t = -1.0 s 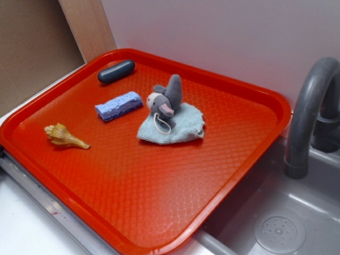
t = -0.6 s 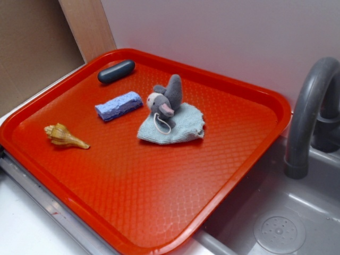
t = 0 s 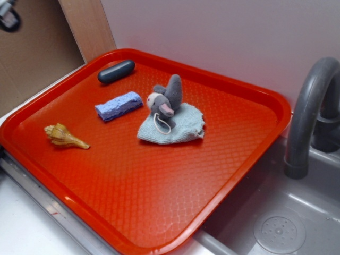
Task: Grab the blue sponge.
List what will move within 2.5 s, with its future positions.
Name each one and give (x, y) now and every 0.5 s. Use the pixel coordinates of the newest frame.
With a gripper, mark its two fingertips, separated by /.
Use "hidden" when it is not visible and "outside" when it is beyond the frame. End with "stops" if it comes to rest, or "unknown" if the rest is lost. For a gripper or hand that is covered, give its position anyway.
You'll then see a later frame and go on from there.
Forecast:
blue sponge: (119, 106) (119, 106) (119, 106) (125, 108) (108, 102) (71, 53)
robot's right gripper: outside/(10, 17) (63, 58)/(80, 70) (90, 91)/(108, 106) (118, 101)/(135, 118) (107, 106)/(119, 117) (65, 45)/(81, 49)

